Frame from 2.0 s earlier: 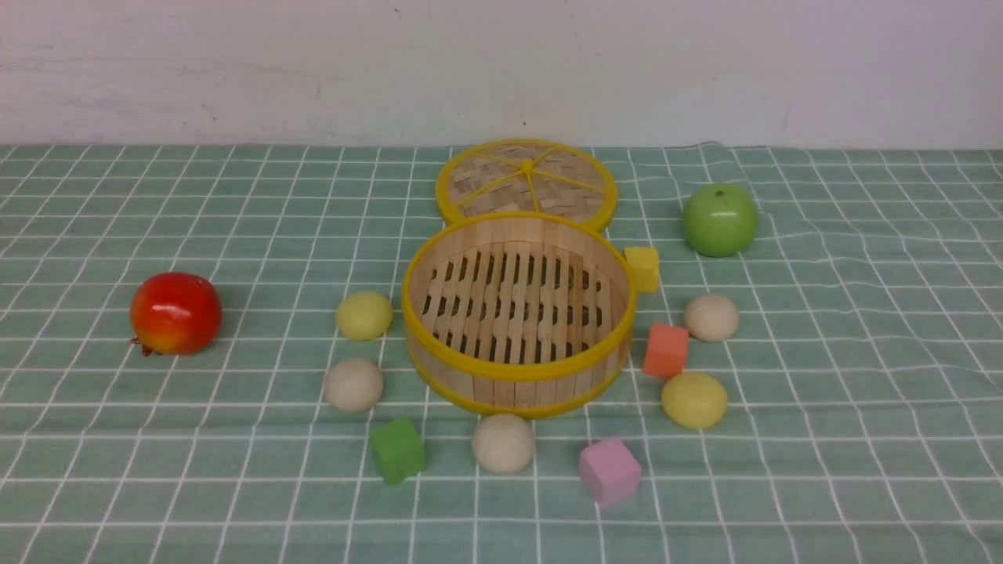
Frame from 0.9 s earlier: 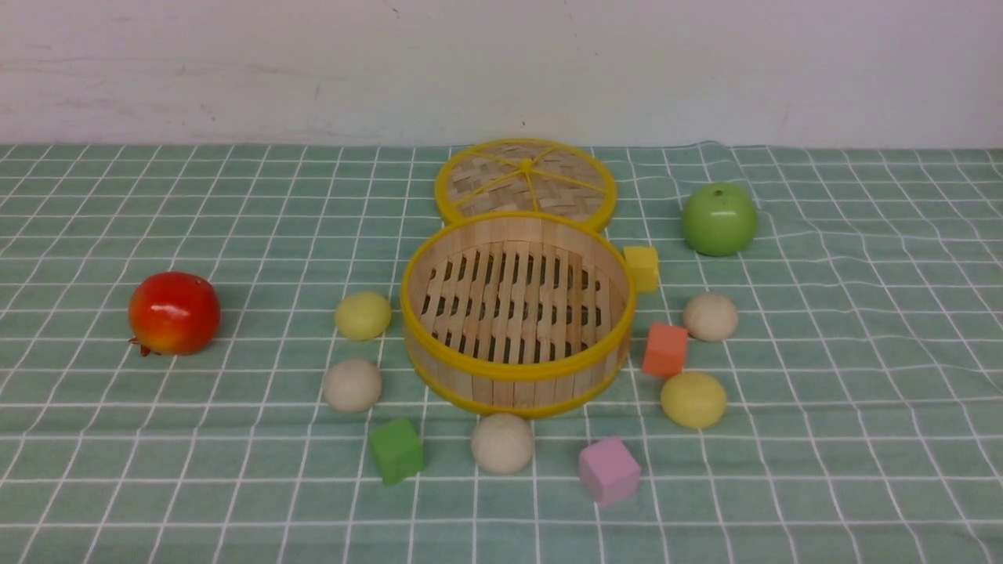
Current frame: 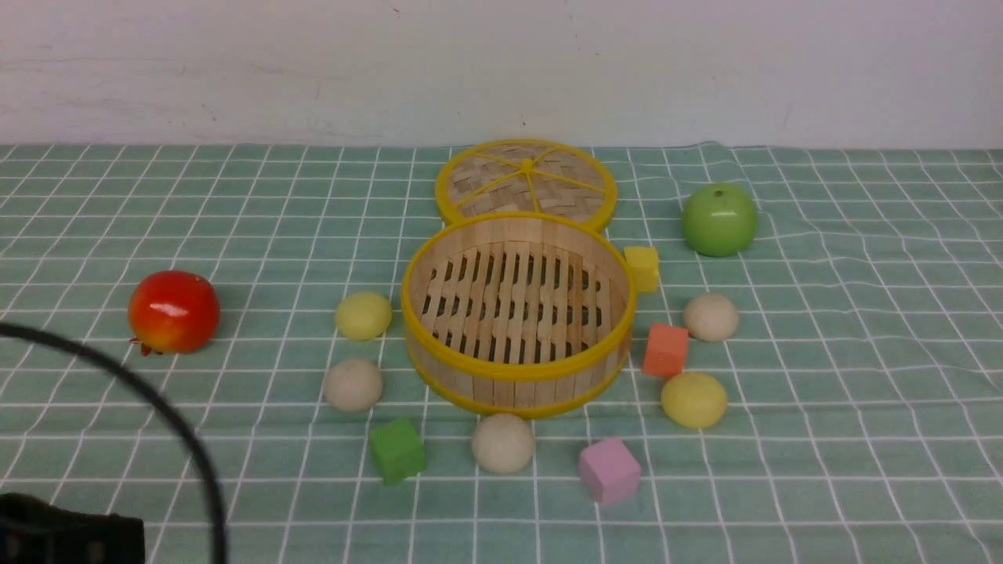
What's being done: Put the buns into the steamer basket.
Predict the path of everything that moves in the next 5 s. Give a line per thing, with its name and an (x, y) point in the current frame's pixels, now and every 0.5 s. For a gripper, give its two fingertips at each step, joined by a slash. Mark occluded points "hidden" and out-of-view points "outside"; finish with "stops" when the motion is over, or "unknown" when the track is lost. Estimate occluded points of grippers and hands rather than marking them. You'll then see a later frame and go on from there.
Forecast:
white bun: (353, 384) (353, 384) (353, 384) (353, 384) (371, 349) (413, 332) (471, 327) (483, 326) stops
yellow bun: (362, 315) (362, 315) hidden hidden (362, 315) (362, 315) (362, 315) (362, 315) (362, 315) (367, 276) (372, 237)
robot's left gripper: (121, 532)/(121, 532) (295, 471)/(295, 471) (351, 369)/(365, 371) (351, 357)/(379, 362) (362, 360)/(362, 360) (482, 258)/(483, 259) (475, 287)/(504, 295) (347, 278)/(372, 276) (359, 278)/(387, 280) (359, 294)/(386, 296) (359, 227)/(359, 227)

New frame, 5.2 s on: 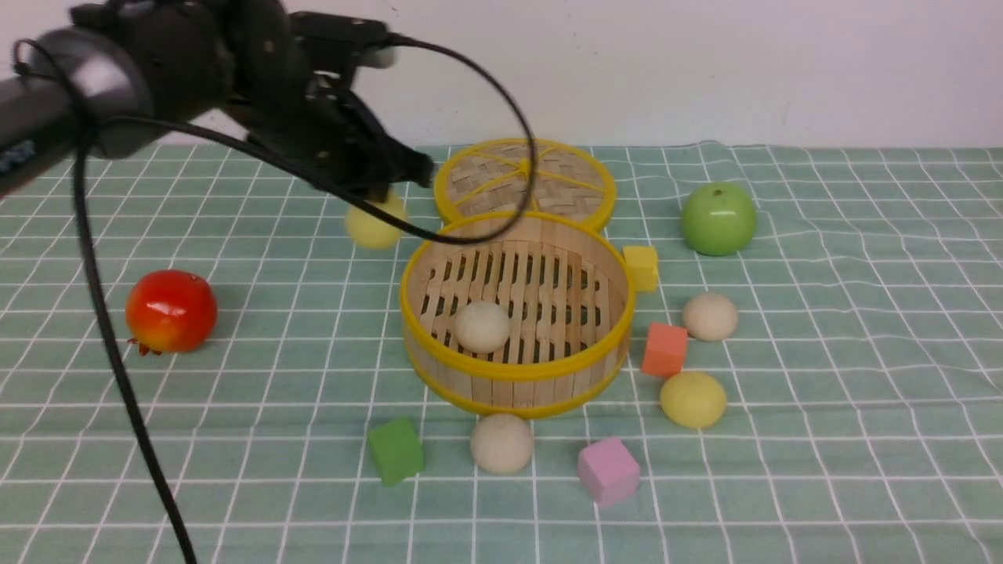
yellow bun: (375, 221) (430, 241) (464, 254) hidden hidden hidden (461, 262) stops
white bun: (503, 443) (503, 443) (503, 443) (503, 443) (503, 443) (524, 383) (554, 298) (554, 312) stops
robot's left gripper: (390, 185)/(390, 185) (464, 230)/(473, 231) (456, 198)/(499, 201) (515, 400)/(541, 409) (504, 418)/(534, 430) (544, 314)/(544, 315) (567, 297)/(572, 298) (543, 261)/(586, 266) (452, 117)/(452, 117) (213, 377)/(213, 377) (195, 404)/(195, 404)

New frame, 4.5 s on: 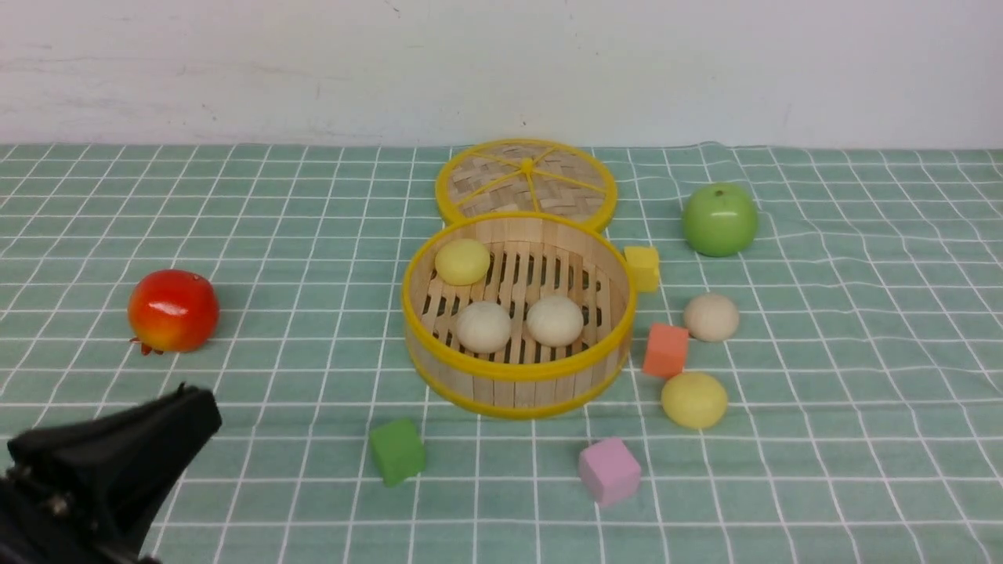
yellow bun: (693, 399) (693, 399) (693, 399) (693, 399) (693, 399) (653, 353) (593, 282) (532, 249) (521, 245) stops
robot's left gripper: (207, 391)/(207, 391) (195, 404)/(195, 404) (194, 403)/(194, 403) stops
robot's right gripper: outside outside (923, 423)/(955, 416) (704, 376)/(728, 368) (679, 371)/(708, 364) (679, 384)/(693, 381) (602, 262)/(603, 261) (524, 221)/(527, 220) (544, 213)/(588, 204) (721, 263)/(757, 258) (693, 299)/(727, 297)

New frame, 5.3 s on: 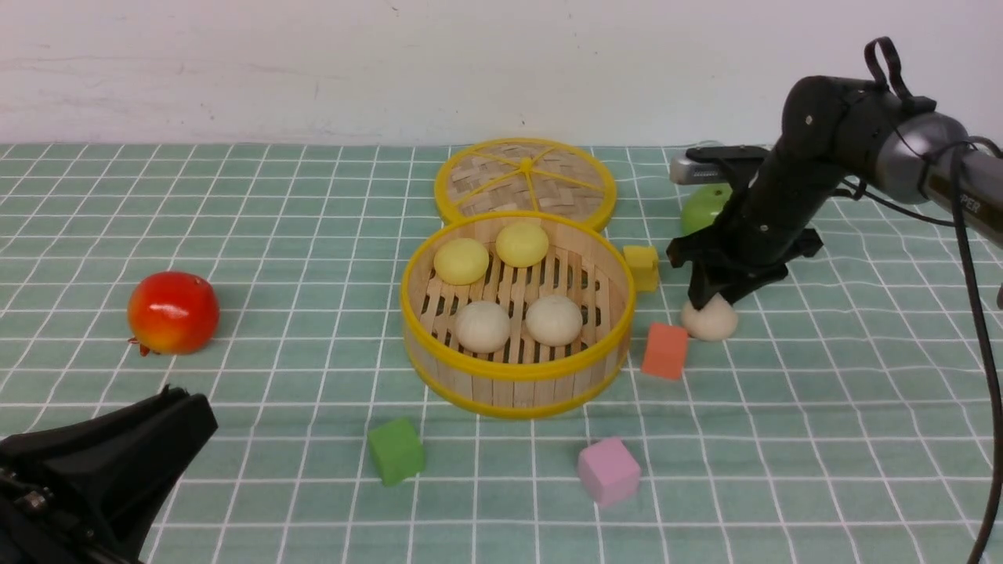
white bun: (710, 316) (650, 280) (573, 245) (566, 269) stops
robot's left gripper: (186, 400)/(201, 405) (186, 400)/(201, 405) (186, 401)/(203, 406) (186, 403)/(203, 408) (187, 403)/(204, 408) (186, 404)/(205, 410) (187, 405)/(206, 411) (187, 407)/(207, 413) (189, 414)/(211, 421) stops
robot's right gripper: (694, 302)/(722, 299) (672, 241)/(675, 240) (561, 242)/(565, 241) (552, 252)/(591, 244) (711, 122)/(730, 118) (930, 323)/(931, 323) outside outside outside stops

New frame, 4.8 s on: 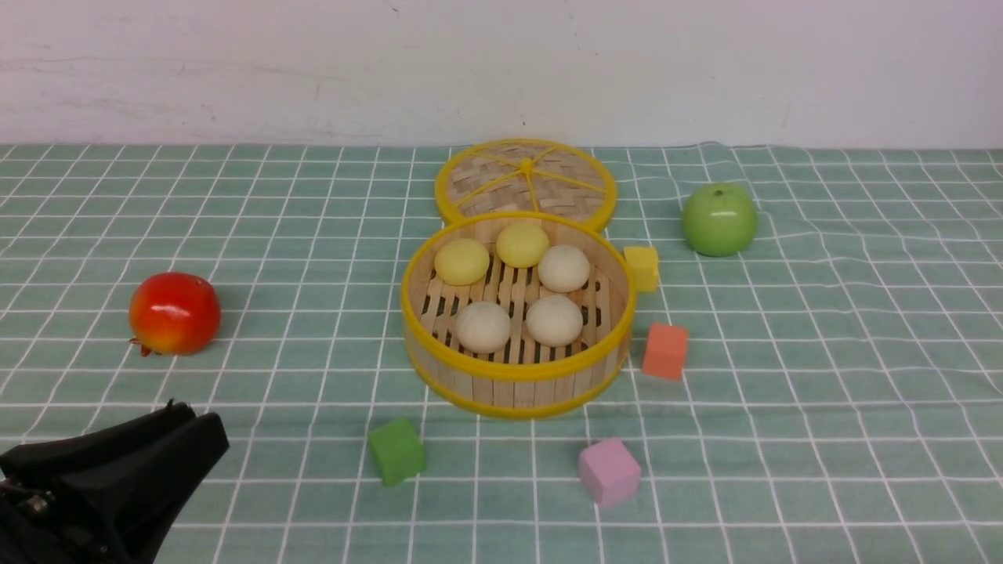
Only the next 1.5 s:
robot's left gripper: (189, 416)/(214, 424) (147, 425)/(169, 430) outside outside

